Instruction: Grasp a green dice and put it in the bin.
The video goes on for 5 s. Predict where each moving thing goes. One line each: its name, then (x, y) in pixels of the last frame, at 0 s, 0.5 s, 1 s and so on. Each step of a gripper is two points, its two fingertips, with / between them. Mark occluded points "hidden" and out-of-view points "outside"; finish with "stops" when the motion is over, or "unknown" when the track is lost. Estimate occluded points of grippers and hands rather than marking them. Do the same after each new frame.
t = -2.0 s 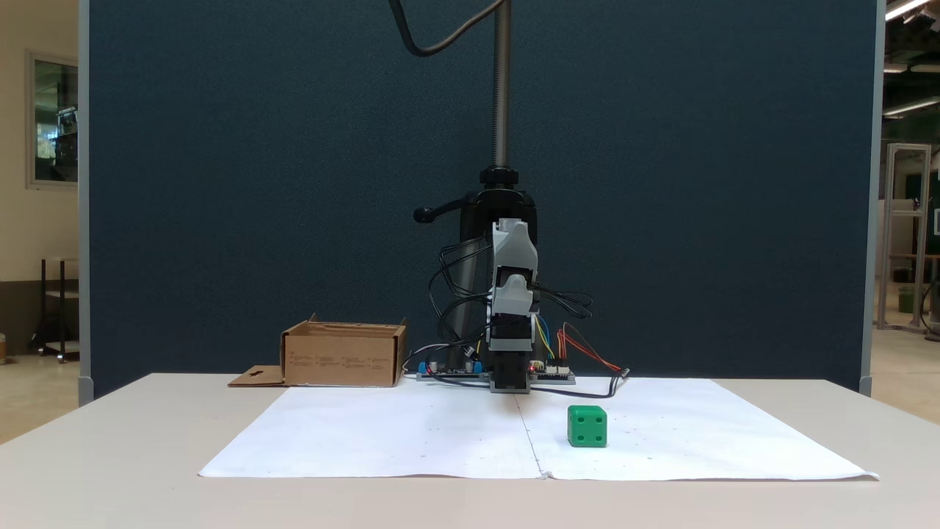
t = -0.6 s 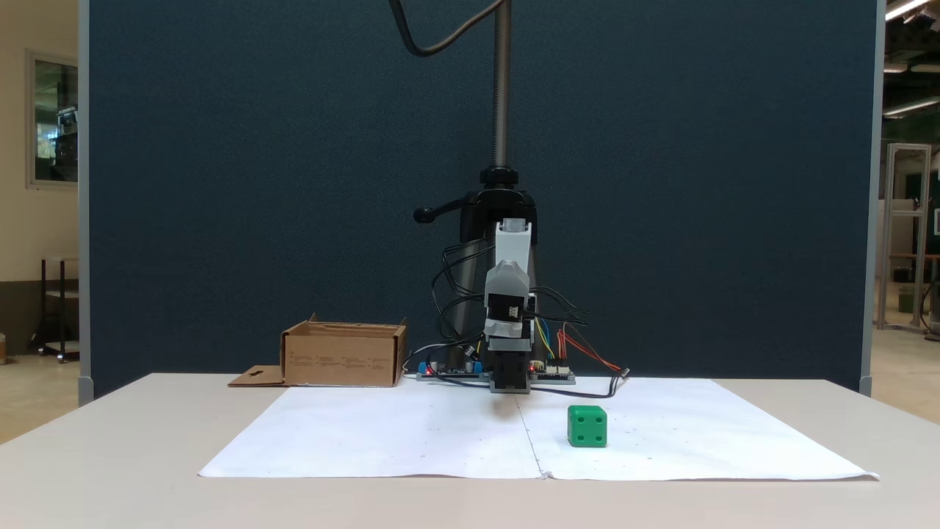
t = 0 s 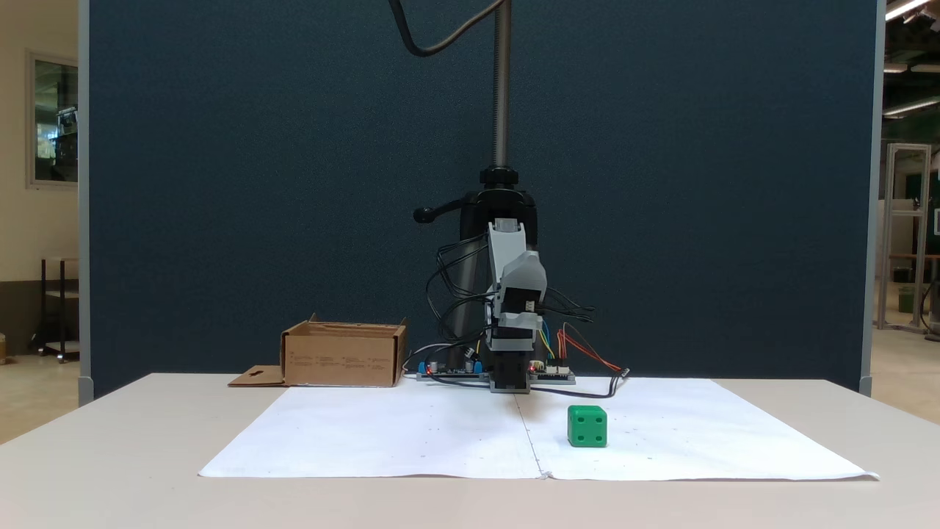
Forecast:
gripper: (533, 257)/(530, 303) (532, 266)/(528, 313) (510, 230)/(506, 280) (511, 180)/(507, 226) (538, 256)/(530, 273) (551, 262)/(550, 275) (562, 282)/(560, 290) (561, 299)/(561, 302) (564, 331)/(564, 326) (580, 345)/(578, 341) (583, 365)/(580, 361)

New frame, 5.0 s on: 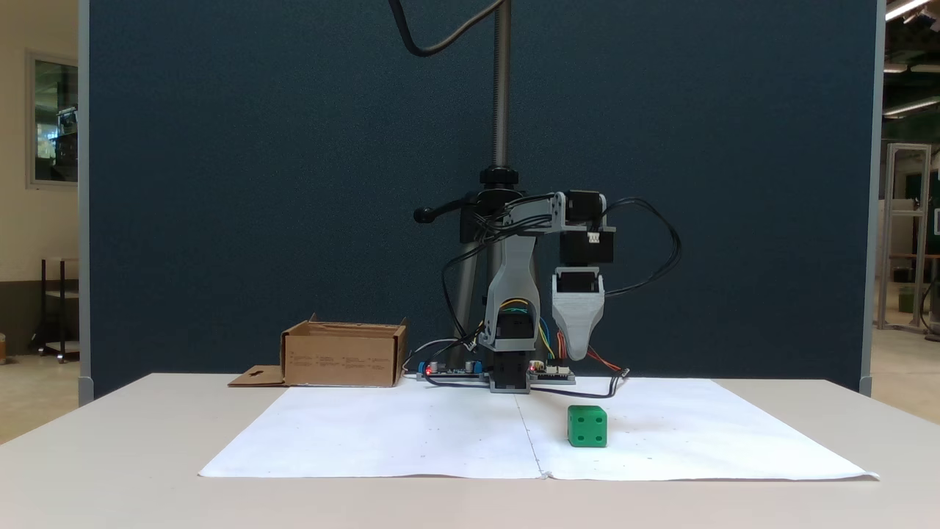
gripper: (583, 365)/(580, 361) (584, 384)/(583, 379) (591, 386)/(590, 382) (594, 394)/(592, 389) (593, 414)/(591, 407) (584, 427)/(584, 418) (585, 441)/(585, 429) (585, 451)/(585, 437) (590, 454)/(589, 440) stops

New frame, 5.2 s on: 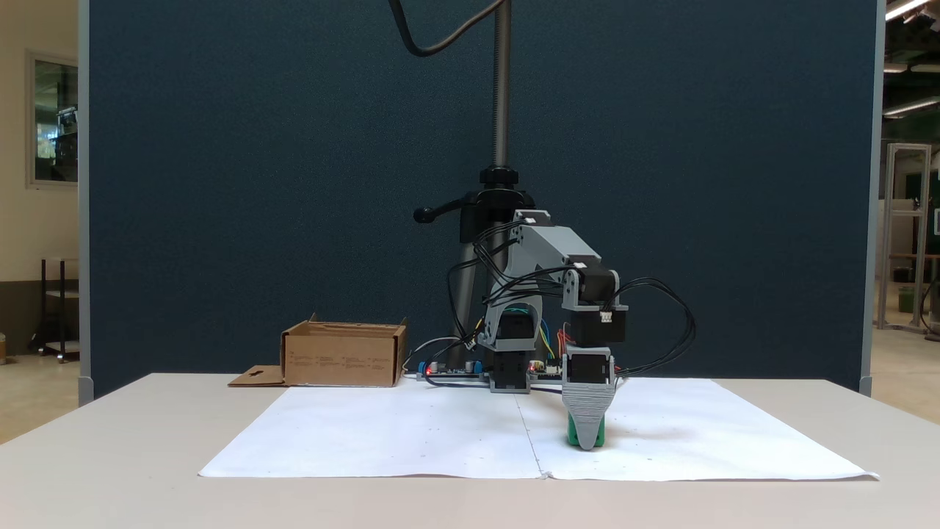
green dice: (586, 426) (552, 363) (488, 338) (424, 314) (360, 289) hidden hidden hidden hidden hidden hidden
gripper: (590, 453)/(589, 446) (557, 389)/(560, 388) (508, 319)/(513, 323) (336, 279)/(356, 286) (338, 305)/(358, 307) (347, 331)/(366, 331) (329, 328)/(349, 330) (311, 323)/(349, 328) (302, 271)/(341, 288) (360, 198)/(386, 239) (453, 190)/(464, 239)

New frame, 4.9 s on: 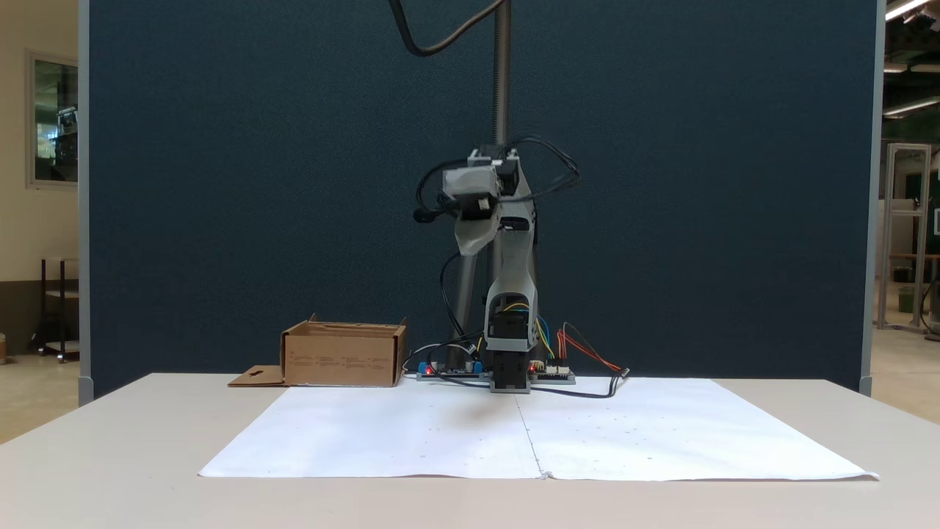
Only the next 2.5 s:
gripper: (448, 183)/(460, 231) (484, 228)/(488, 280) (509, 216)/(508, 271) (519, 241)/(519, 295) (517, 260)/(517, 311) (517, 248)/(517, 298)

